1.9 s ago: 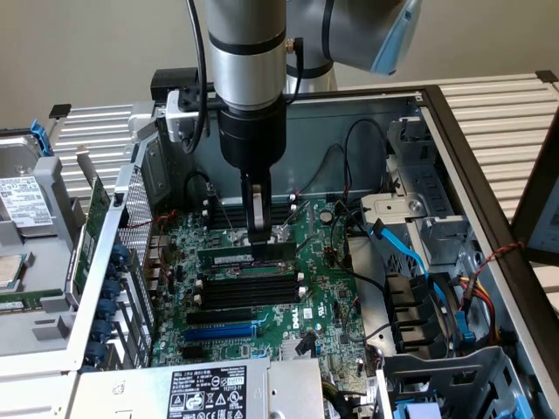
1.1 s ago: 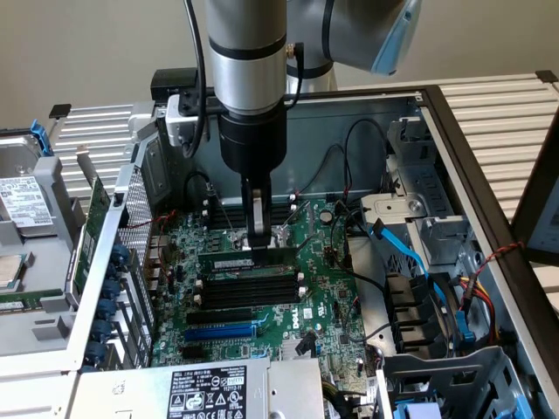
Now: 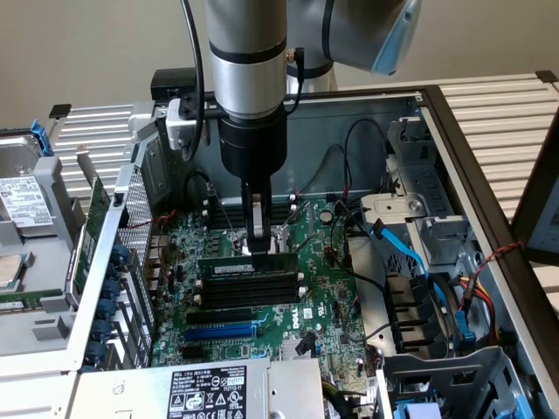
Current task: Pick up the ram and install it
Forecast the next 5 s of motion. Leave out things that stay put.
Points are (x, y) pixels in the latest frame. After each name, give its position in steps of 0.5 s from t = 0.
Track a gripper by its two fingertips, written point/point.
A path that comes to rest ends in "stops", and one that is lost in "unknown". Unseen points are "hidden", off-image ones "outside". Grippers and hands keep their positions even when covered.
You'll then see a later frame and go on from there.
green RAM stick: (248, 265) (249, 269) (250, 272) (250, 275) (250, 277) stops
black robot gripper: (260, 265)/(259, 261) (261, 269)/(261, 265) (261, 272)/(261, 268) (261, 275)/(261, 271) (261, 277)/(261, 272) (261, 277)/(260, 273) stops

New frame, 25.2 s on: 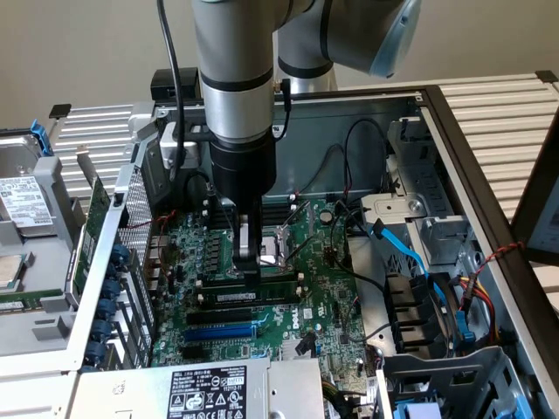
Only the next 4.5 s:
black robot gripper: (252, 288)/(252, 284) (252, 283)/(252, 279) (251, 280)/(251, 275) (251, 278)/(251, 274) (250, 277)/(251, 273) (249, 276)/(250, 271) stops

